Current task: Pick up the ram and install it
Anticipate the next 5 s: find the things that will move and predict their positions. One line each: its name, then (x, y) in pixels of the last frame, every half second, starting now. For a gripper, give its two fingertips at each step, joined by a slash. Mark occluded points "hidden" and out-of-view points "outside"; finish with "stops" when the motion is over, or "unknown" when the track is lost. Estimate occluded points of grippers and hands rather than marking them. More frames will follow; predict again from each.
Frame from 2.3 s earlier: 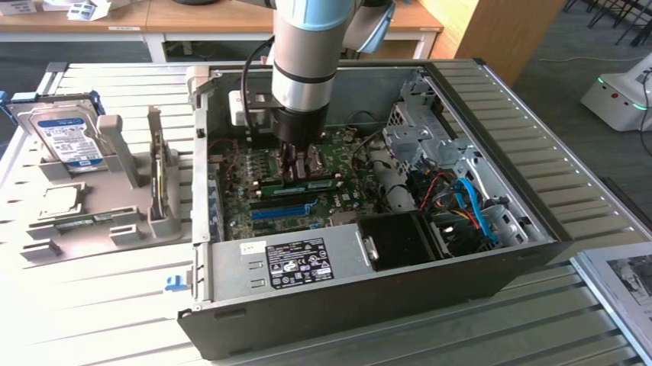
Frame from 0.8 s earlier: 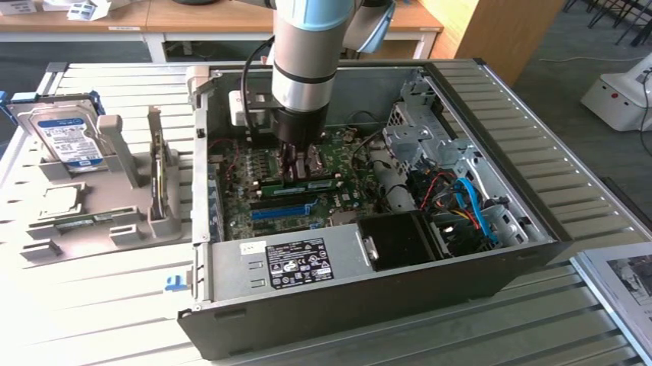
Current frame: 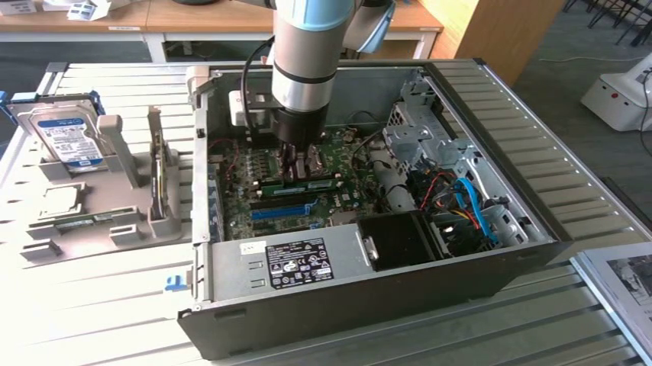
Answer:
black robot gripper: (289, 185)/(289, 182) (289, 185)/(289, 182) (289, 185)/(289, 182) (289, 185)/(289, 182) (289, 185)/(289, 182) (289, 182)/(289, 179) (289, 177)/(289, 174) (289, 173)/(289, 170) (289, 168)/(289, 165) (290, 162)/(290, 159) (290, 157)/(290, 154)

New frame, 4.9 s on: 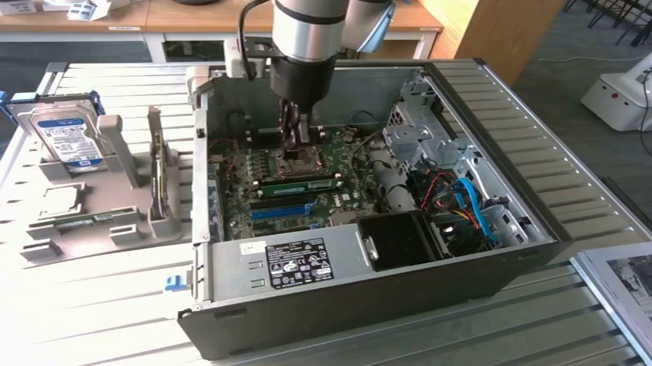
black robot gripper: (290, 158)/(290, 155) (290, 153)/(290, 150) (290, 148)/(290, 145) (290, 143)/(290, 140) (291, 140)/(291, 137) (292, 138)/(292, 135) (292, 136)/(292, 133) (300, 136)/(300, 133) (304, 136)/(304, 133) stops

